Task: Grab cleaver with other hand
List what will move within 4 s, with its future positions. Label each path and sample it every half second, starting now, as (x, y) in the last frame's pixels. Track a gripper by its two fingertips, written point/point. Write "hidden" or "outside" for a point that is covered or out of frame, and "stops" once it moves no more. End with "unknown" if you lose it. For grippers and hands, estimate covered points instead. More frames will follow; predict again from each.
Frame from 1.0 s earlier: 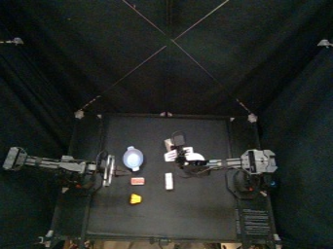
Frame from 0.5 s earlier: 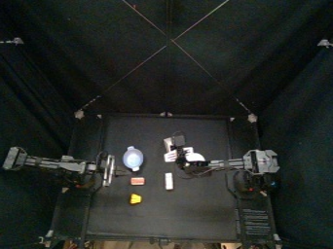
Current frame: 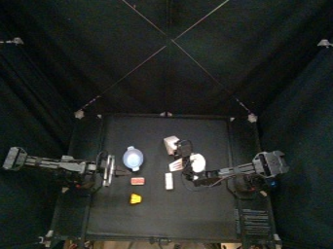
toy cleaver: (173, 151) (170, 161) (166, 171) (161, 176) (158, 177) (156, 180) (154, 182) stops
robot's left gripper: (130, 173)/(130, 173) (130, 173)/(130, 173) (130, 169)/(128, 177) (135, 170)/(132, 183) (135, 168)/(132, 183) (138, 170)/(135, 185) (140, 173)/(136, 187) (140, 176)/(137, 185) (141, 176)/(138, 185)
robot's right gripper: (173, 152)/(177, 151) (174, 166)/(178, 163) (172, 177)/(175, 173) (172, 179)/(173, 176) (171, 182)/(172, 178) (169, 185)/(170, 181) (166, 187)/(167, 183) stops

